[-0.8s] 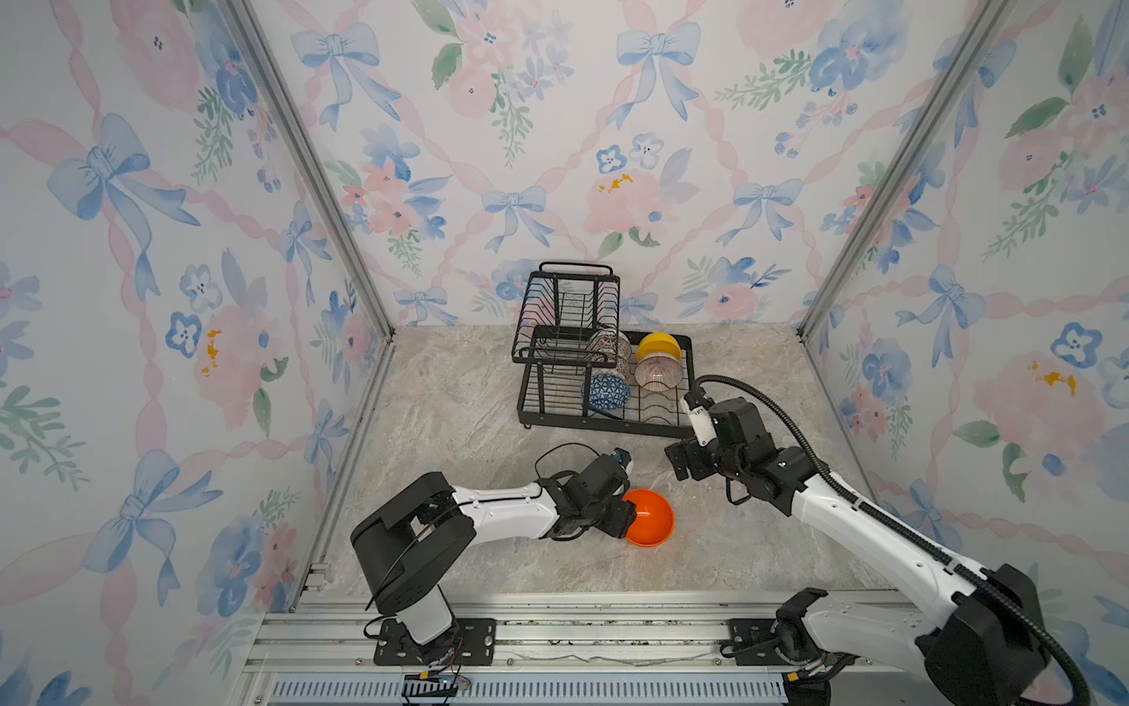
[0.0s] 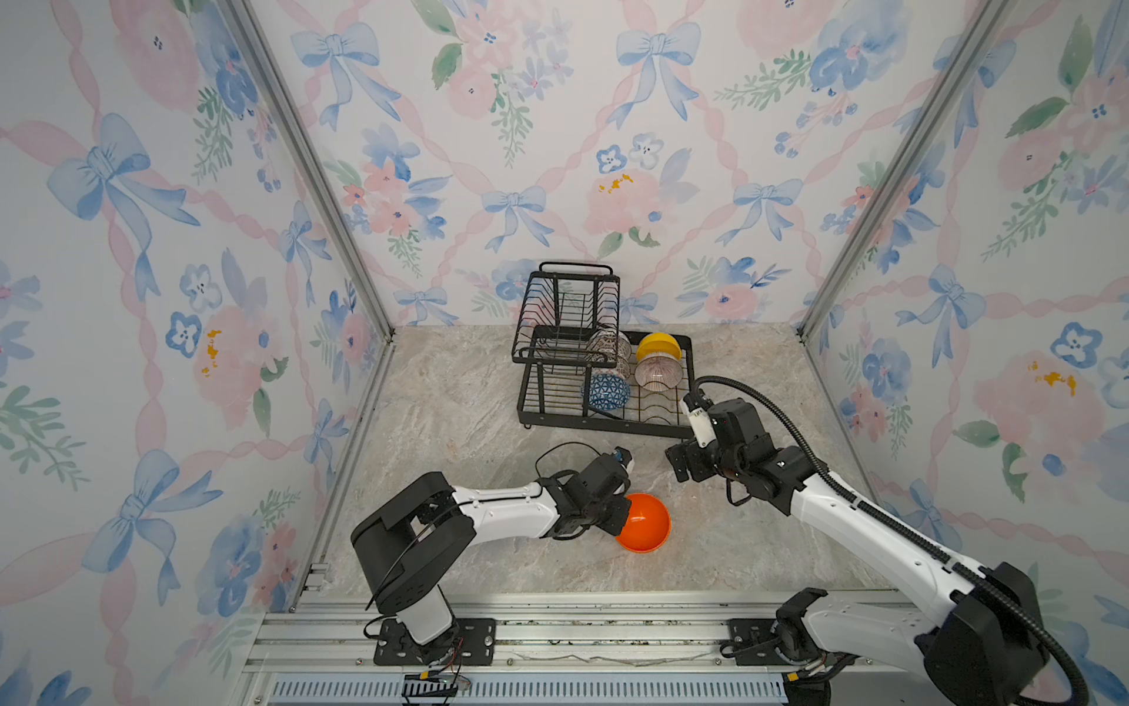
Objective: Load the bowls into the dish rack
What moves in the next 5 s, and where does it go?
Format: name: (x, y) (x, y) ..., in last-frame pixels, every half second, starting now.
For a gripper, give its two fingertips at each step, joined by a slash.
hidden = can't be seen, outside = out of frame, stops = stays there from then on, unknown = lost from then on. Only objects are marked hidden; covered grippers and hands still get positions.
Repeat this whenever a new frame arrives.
orange bowl: (642, 521) (635, 510) (623, 484) (617, 452) (626, 439) (630, 437) (636, 433) (646, 420) (651, 405) (659, 393) (662, 392)
robot's left gripper: (621, 510)/(625, 511) (617, 506)/(619, 507) (597, 465)/(599, 466) (590, 436)/(592, 437) (602, 424)/(604, 424) (606, 423)/(608, 423) (603, 426)/(620, 433) (570, 425)/(614, 443) (547, 441)/(591, 455) (536, 448)/(580, 459) (529, 448)/(573, 459)
robot's right gripper: (668, 453)/(709, 436) (668, 452)/(708, 434) (657, 444)/(698, 424) (638, 436)/(677, 420) (639, 432)/(660, 426) (643, 429)/(649, 428) (649, 427)/(655, 425) (663, 408)/(668, 406) (669, 390)/(673, 387) (674, 377)/(678, 374) (679, 378)/(683, 375)

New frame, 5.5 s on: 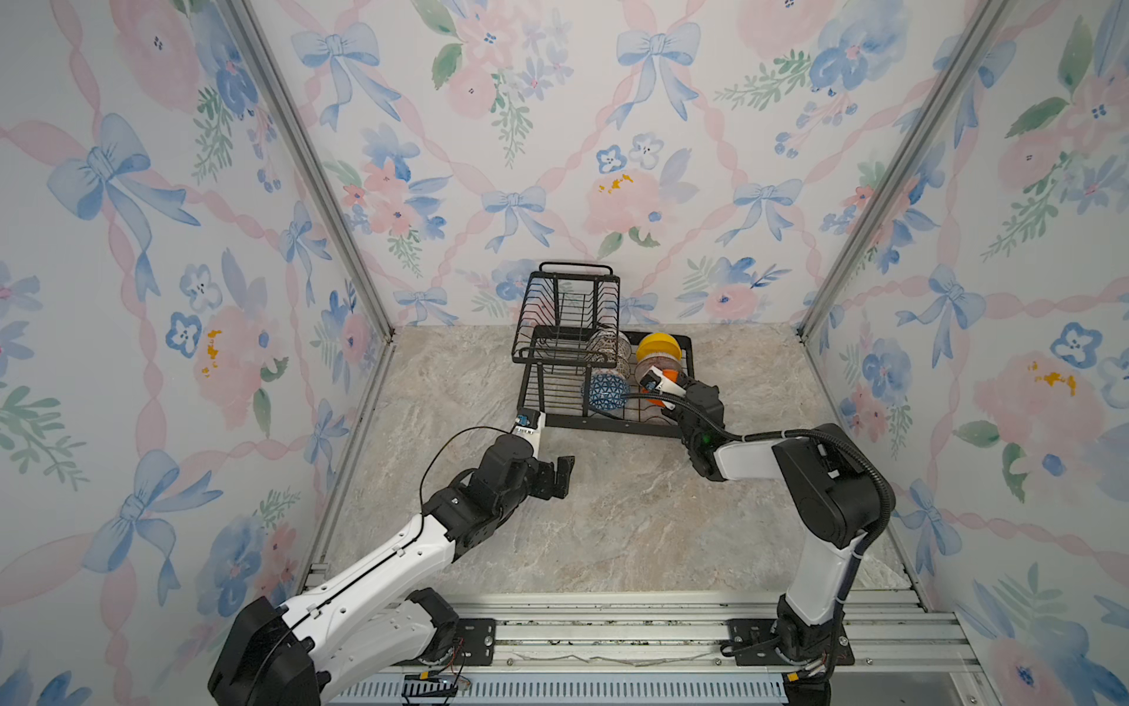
robot's right gripper: (679, 377)/(682, 373) (671, 377)/(674, 373) (667, 380)/(669, 376) (666, 385)/(668, 381) (665, 391)/(667, 387) (664, 392)/(667, 387) (657, 401)/(666, 385) (652, 406)/(670, 378) (652, 407)/(674, 373) (652, 406)/(675, 372) (662, 419)/(688, 383)

